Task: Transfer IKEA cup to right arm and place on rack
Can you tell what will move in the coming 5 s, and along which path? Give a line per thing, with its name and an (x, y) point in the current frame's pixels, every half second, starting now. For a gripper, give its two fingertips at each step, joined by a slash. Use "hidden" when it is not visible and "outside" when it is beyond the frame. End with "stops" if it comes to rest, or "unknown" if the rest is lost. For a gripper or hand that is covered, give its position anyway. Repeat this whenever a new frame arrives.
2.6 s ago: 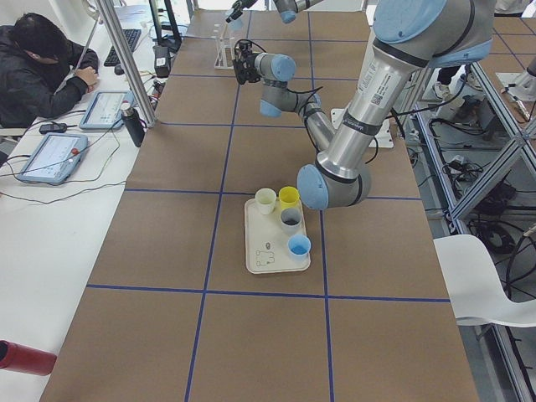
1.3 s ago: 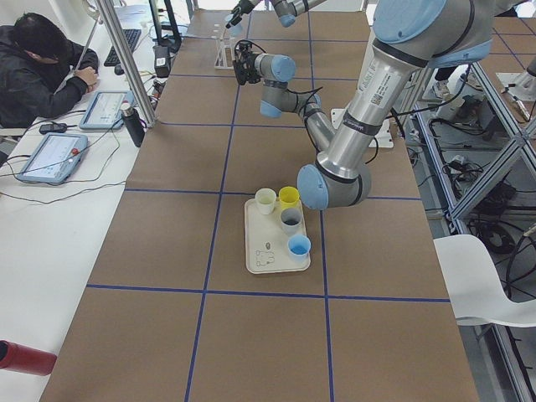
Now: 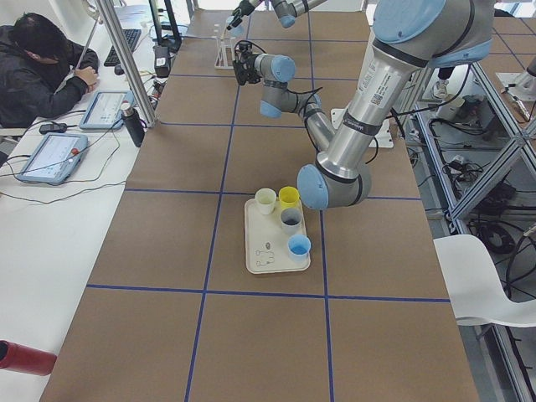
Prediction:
robot's left gripper: (243, 73)/(238, 50) (243, 73)/(238, 51) (247, 76)/(242, 53) (248, 101)/(246, 78) (254, 139)/(256, 118) (254, 172)/(261, 153) (250, 199)/(261, 182) (248, 212)/(259, 194) (249, 213)/(260, 195) (252, 213)/(263, 196) (256, 212)/(263, 201)
robot's right gripper: (228, 29)/(228, 23) (229, 29)/(229, 21) (231, 26)/(230, 19) (234, 19)/(234, 14) (231, 21)/(234, 22) (231, 28)/(236, 31) (233, 31)/(238, 35) stops

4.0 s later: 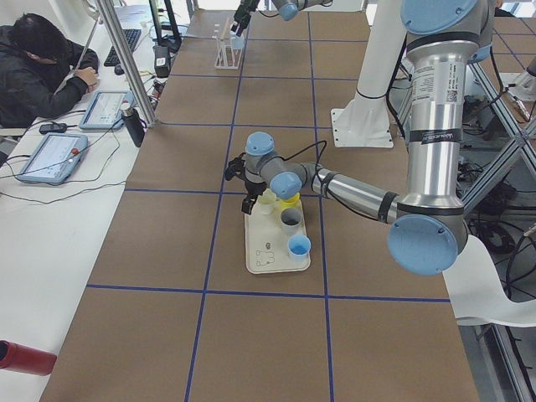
cream cup: (265, 201) (265, 201) (265, 201) (257, 200) (250, 198) (241, 183) (232, 152) (223, 120) (220, 92) (227, 68) (234, 47)
robot's left gripper: (249, 213)/(260, 195) (252, 213)/(263, 196) (256, 212)/(263, 201) (259, 208)/(261, 205) (255, 203)/(255, 202) (231, 188)/(231, 188) (217, 148)/(217, 147) (219, 128)/(219, 128) (226, 97)/(226, 96) (240, 69)/(239, 69) (241, 54)/(240, 54)
robot's right gripper: (234, 32)/(238, 36) (234, 33)/(238, 37) (234, 33)/(238, 37) (233, 32)/(238, 36) (233, 32)/(238, 36) (233, 32)/(238, 36) (232, 30)/(236, 35) (227, 25)/(232, 32) stops

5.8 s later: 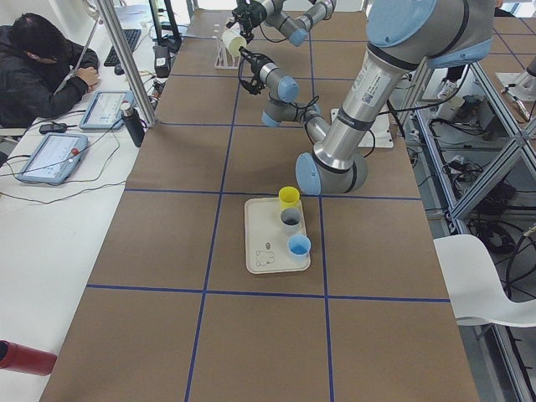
cream cup: (234, 42) (237, 40) (238, 39) (239, 38) (238, 38) (237, 36) (234, 31) (231, 27) (230, 24) (232, 26) (234, 31)
robot's left gripper: (241, 49)/(241, 49) (244, 48)/(244, 48) (246, 44)/(245, 44) (246, 45)/(245, 44) (246, 45)/(244, 44) (252, 51)/(241, 39) (246, 58)/(238, 41) (236, 68)/(229, 47) (238, 74)/(231, 52) stops
robot's right gripper: (228, 29)/(234, 46) (228, 30)/(234, 47) (227, 30)/(234, 48) (227, 30)/(233, 47) (227, 34)/(231, 47) (222, 30)/(226, 42) (216, 32)/(219, 39) (219, 29)/(222, 27) (221, 25)/(224, 19) (224, 27)/(227, 20) (227, 33)/(229, 26)

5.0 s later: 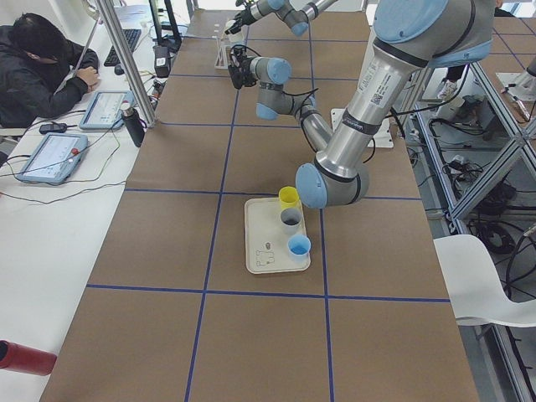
cream cup: (234, 31) (234, 31) (234, 31) (234, 31) (234, 31) (234, 33) (234, 36) (234, 41) stops
robot's left gripper: (239, 76)/(232, 55) (239, 77)/(233, 56) (239, 77)/(233, 56) (240, 78)/(233, 56) (240, 78)/(233, 57) (240, 78)/(233, 57) (240, 78)/(233, 57) (240, 79)/(233, 58) (244, 82)/(238, 60) (248, 106)/(246, 82) (252, 134)/(253, 110)
robot's right gripper: (226, 33)/(229, 26) (226, 34)/(229, 26) (226, 33)/(228, 25) (226, 33)/(229, 25) (226, 33)/(229, 26) (227, 35)/(229, 27) (227, 36)/(229, 28) (227, 38)/(230, 27) (229, 31)/(232, 22) (238, 27)/(239, 20) (238, 25)/(239, 23)

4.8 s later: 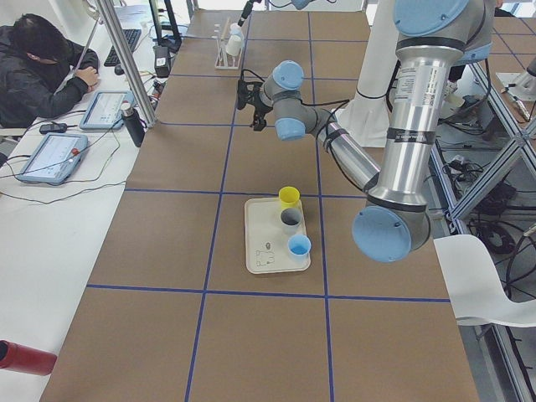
robot's left gripper: (252, 126)/(251, 103) (250, 144)/(254, 120) (245, 154)/(253, 132) (239, 160)/(250, 138) (236, 166)/(248, 144) (242, 181)/(254, 159) (255, 215)/(266, 192) (262, 246)/(273, 223) (274, 258)/(285, 235) (281, 265)/(291, 243) (287, 267)/(297, 245)
robot's right gripper: (240, 26)/(241, 23) (237, 20)/(237, 19) (243, 9)/(243, 9) (242, 7)/(243, 8) (243, 7)/(243, 9) (244, 19)/(244, 20) (248, 37)/(249, 38) (246, 47)/(249, 48) stops

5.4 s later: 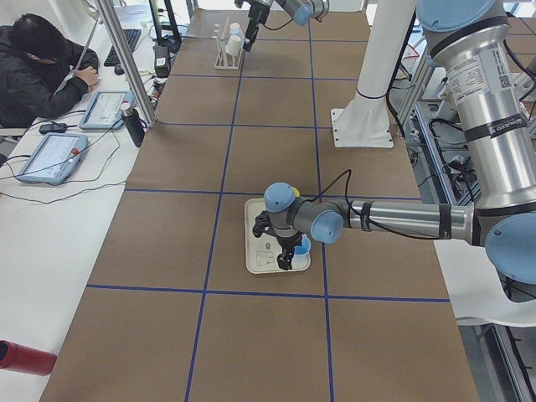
blue cup: (299, 247) (299, 247) (300, 247) (276, 240) (244, 231) (212, 221) (192, 186) (186, 138) (200, 106) (214, 75) (213, 64)
robot's left gripper: (289, 267)/(299, 246) (294, 265)/(302, 247) (296, 264)/(302, 253) (299, 257)/(299, 256) (286, 251)/(287, 250) (225, 237)/(225, 236) (180, 193)/(180, 193) (193, 143)/(193, 142) (206, 111)/(206, 110) (219, 86)/(219, 86) (219, 74)/(219, 73)
robot's right gripper: (246, 51)/(248, 52) (245, 50)/(248, 52) (245, 50)/(247, 52) (245, 50)/(247, 52) (245, 49)/(247, 51) (245, 48)/(247, 50) (245, 46)/(247, 49) (240, 44)/(243, 48) (233, 41)/(238, 51) (229, 36)/(235, 50) (226, 34)/(232, 51)

